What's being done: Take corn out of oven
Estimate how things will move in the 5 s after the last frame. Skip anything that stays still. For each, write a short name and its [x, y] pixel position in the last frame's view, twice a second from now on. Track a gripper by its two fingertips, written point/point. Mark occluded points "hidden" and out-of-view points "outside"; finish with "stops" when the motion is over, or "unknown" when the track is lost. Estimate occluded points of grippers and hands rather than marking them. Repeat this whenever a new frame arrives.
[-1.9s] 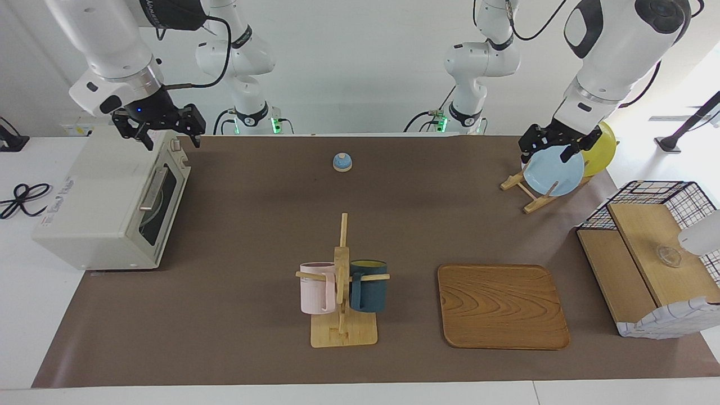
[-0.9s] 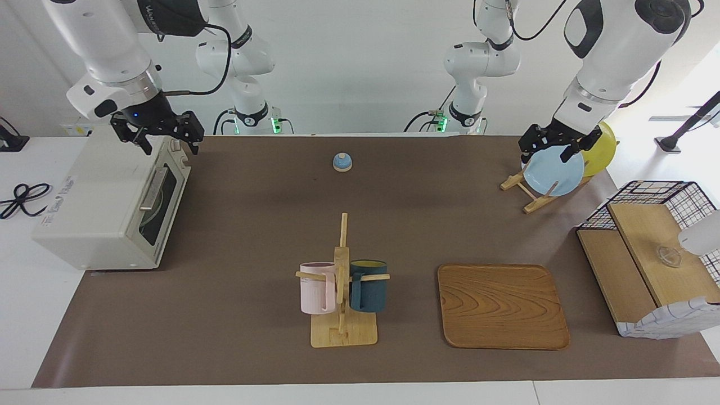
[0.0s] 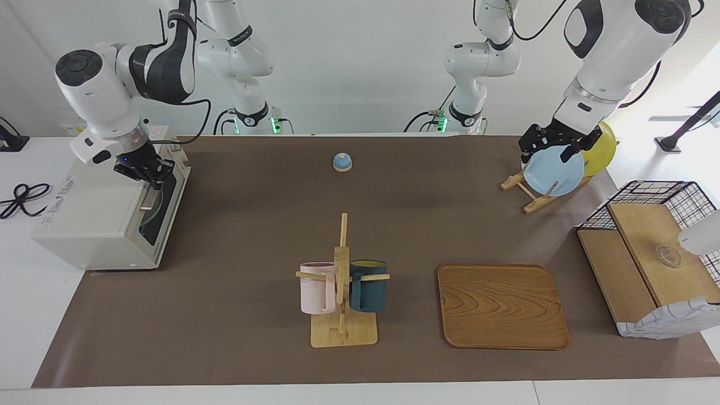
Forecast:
toaster oven door: [161, 204] [161, 204] [163, 204] [177, 206] [193, 216] [195, 218] stops
yellow corn cob: hidden hidden hidden [145, 201] [151, 203] [153, 205] [154, 206] stops
robot's right gripper: [158, 187]/[158, 187] [152, 188]/[153, 188] [158, 190]/[159, 190] [194, 203]/[194, 203] [220, 224]/[220, 224] [228, 236]/[228, 236] [228, 236]/[228, 236] [228, 238]/[228, 238] [232, 238]/[233, 238] [231, 234]/[232, 234] [193, 211]/[216, 214]

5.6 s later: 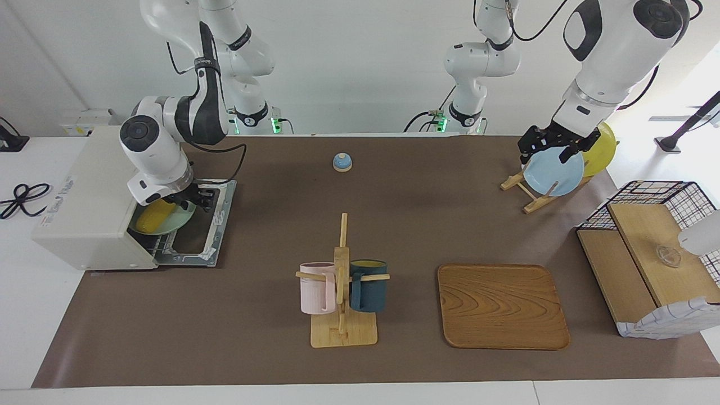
toaster oven door: [198, 222] [198, 222] [198, 222] [198, 222] [198, 222] [198, 222] [198, 222] [198, 222] [198, 222] [198, 221] [181, 211]
light green plate: [163, 208] [164, 208] [189, 211] [257, 199] [325, 199] [347, 215] [350, 220] stops
yellow corn cob: [160, 208] [161, 208] [184, 209] [251, 196] [320, 195] [342, 212] [348, 219] stops
robot's left gripper: [526, 161]/[562, 160] [526, 161]/[562, 160] [526, 161]/[562, 160] [526, 161]/[563, 160] [527, 162]/[563, 160] [527, 164]/[564, 162] [527, 165]/[564, 164] [484, 173]/[520, 177] [402, 191]/[434, 203] [347, 199]/[373, 213] [336, 208]/[361, 222]
robot's right gripper: [186, 208]/[207, 210] [193, 206]/[200, 207] [222, 203]/[223, 203] [286, 197]/[287, 197] [368, 200]/[368, 201] [378, 219]/[380, 219] [372, 215]/[388, 218] [300, 211]/[307, 213] [251, 215]/[255, 216] [232, 214]/[236, 215] [219, 201]/[225, 202]

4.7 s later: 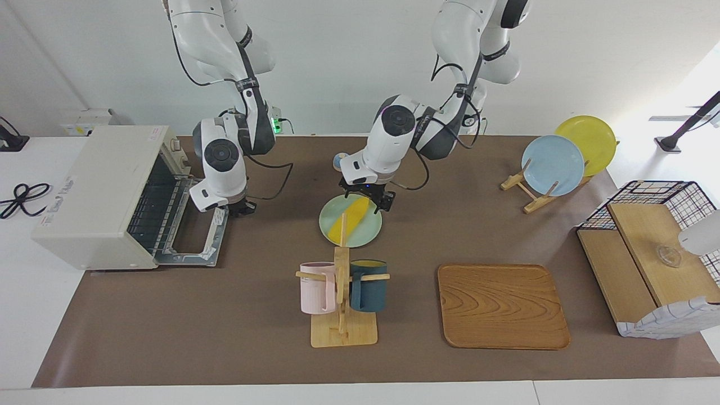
toaster oven door: [198, 220] [173, 206] [161, 204] stops
yellow corn cob: [349, 219] [349, 219] [349, 220] [361, 223] [390, 229] [477, 255] [506, 290] [519, 308] stops
robot's left gripper: [341, 202]/[367, 216] [336, 210]/[361, 224] [334, 211]/[359, 224] [338, 216]/[353, 224] [380, 221]/[397, 227] [470, 253]/[488, 254] [503, 301]/[520, 299] [507, 309]/[525, 308] [506, 302]/[538, 300] [536, 255]/[571, 253] [551, 180]/[589, 178]
robot's right gripper: [230, 214]/[235, 215] [199, 188]/[206, 189] [157, 172]/[165, 173] [161, 146]/[182, 147] [154, 141]/[196, 142] [157, 144]/[200, 143] [155, 145]/[199, 144] [156, 145]/[199, 144] [154, 145]/[197, 144] stops

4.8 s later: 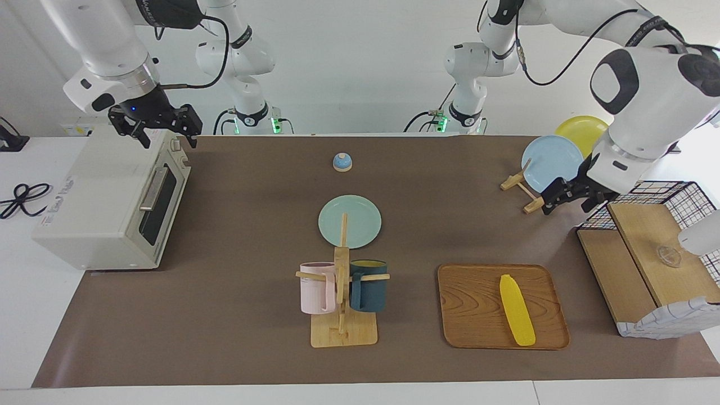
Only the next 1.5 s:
robot's left gripper: [548, 212]/[585, 210] [557, 139]/[595, 136] [548, 135]/[584, 132] [548, 150]/[583, 147]

